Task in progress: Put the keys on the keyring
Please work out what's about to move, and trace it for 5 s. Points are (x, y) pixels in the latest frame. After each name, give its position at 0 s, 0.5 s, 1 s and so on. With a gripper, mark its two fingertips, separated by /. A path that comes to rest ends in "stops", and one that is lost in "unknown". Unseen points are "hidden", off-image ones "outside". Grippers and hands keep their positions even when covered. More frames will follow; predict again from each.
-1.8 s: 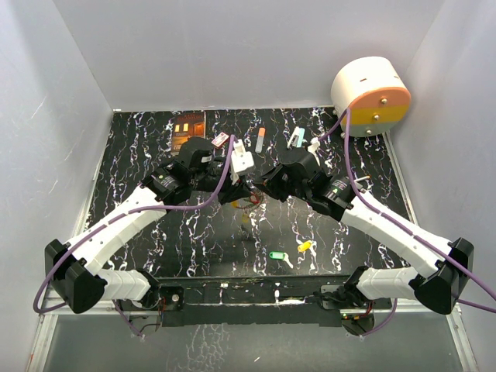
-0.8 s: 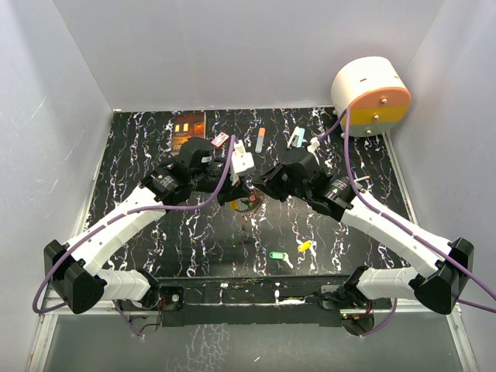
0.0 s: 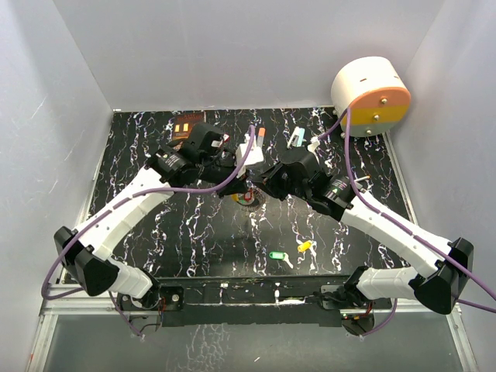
large keyring with tagged keys: (247, 199) (245, 201) (244, 202) (246, 204) (249, 206) (250, 207) (250, 205) (250, 205) (251, 205) (251, 207) (250, 210)
robot's left gripper: (247, 190)/(248, 191) (240, 185)/(241, 186) (238, 182)/(239, 186) (240, 175)/(242, 183) (248, 190)/(249, 196) stops

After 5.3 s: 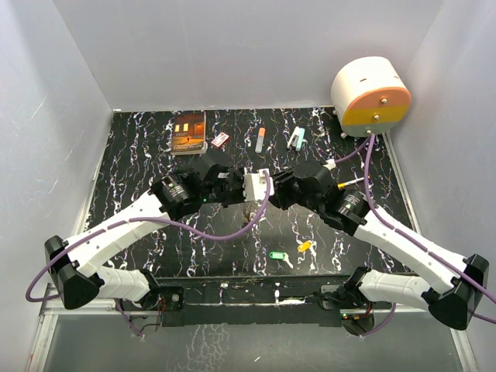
large keyring with tagged keys: (250, 211) (253, 219) (251, 229) (251, 237) (253, 238) stops
robot's left gripper: (249, 188)/(249, 189) (250, 200)/(250, 202) (248, 216)/(248, 218) (252, 222)/(252, 223) (255, 223)/(254, 224) (256, 222)/(256, 224) (257, 223)/(256, 224) (256, 222)/(256, 224) (257, 220)/(257, 223) stops
robot's right gripper: (258, 180)/(260, 188) (275, 189)/(286, 192) (269, 216)/(273, 209) (260, 224)/(261, 218) (256, 225)/(258, 219) (255, 226)/(257, 219) (254, 225)/(255, 219) (254, 223)/(254, 222) stops

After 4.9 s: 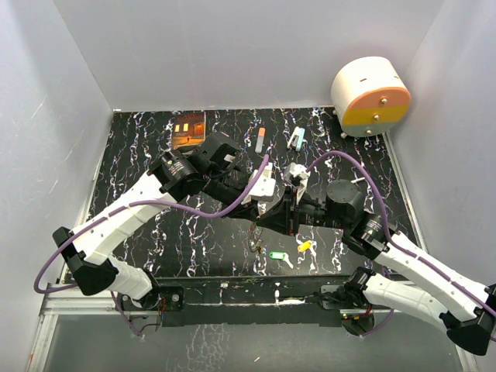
large keyring with tagged keys: (255, 236) (255, 234) (254, 236) (253, 236) (254, 233) (256, 230) (259, 227) (259, 223) (262, 218) stops
robot's left gripper: (259, 217)/(258, 220) (258, 219)/(258, 221) (258, 220)/(257, 222) (256, 221)/(256, 222) (258, 218)/(258, 219) (261, 215)/(261, 216) (263, 211)/(263, 214) (265, 202)/(264, 210) (259, 197)/(258, 206) (260, 196)/(260, 205) (262, 204)/(261, 209)
robot's right gripper: (256, 221)/(257, 219) (257, 221)/(257, 219) (256, 224)/(258, 219) (255, 222)/(256, 220) (256, 219)/(257, 217) (258, 215)/(260, 213) (260, 214)/(261, 212) (263, 209)/(264, 208) stops

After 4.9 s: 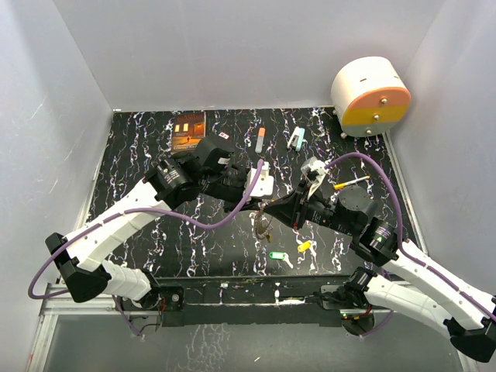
large keyring with tagged keys: (263, 222) (263, 221) (261, 218) (265, 214) (266, 213) (265, 211) (262, 214) (259, 216) (251, 210) (238, 184) (226, 166)
robot's left gripper: (262, 202)/(261, 209) (261, 207)/(261, 209) (262, 202)/(262, 204) (263, 199)/(263, 200) (263, 198)/(263, 200) (263, 196)/(263, 197) (261, 193)/(261, 195) (260, 192)/(260, 194) (243, 189)/(243, 190) (212, 156)/(212, 157) (223, 153)/(223, 154)
robot's right gripper: (264, 207)/(265, 206) (264, 206)/(265, 205) (267, 201)/(268, 200) (268, 196)/(269, 195) (269, 194)/(270, 193) (269, 192)/(270, 191) (267, 195)/(268, 195) (263, 198)/(264, 198) (267, 197)/(280, 194) (266, 198)/(283, 195) (266, 198)/(284, 196)

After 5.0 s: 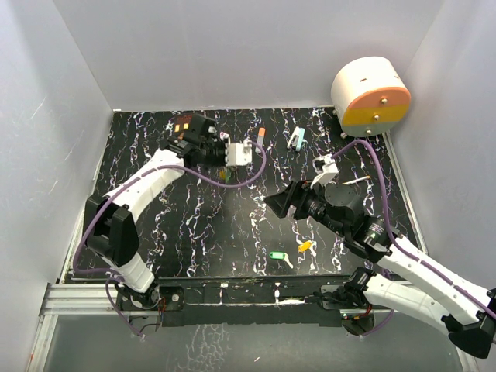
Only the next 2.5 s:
large keyring with tagged keys: (226, 171) (232, 203) (224, 219) (210, 234) (213, 230) (214, 229)
robot's left gripper: (223, 157)/(224, 158) (228, 198)/(228, 199) (217, 219)/(217, 220) (203, 225)/(202, 230) (213, 192)/(217, 221) (195, 149)/(216, 173)
robot's right gripper: (266, 198)/(285, 196) (268, 201)/(287, 199) (267, 205)/(287, 203) (265, 208)/(285, 205) (268, 203)/(294, 204) (275, 193)/(303, 198)

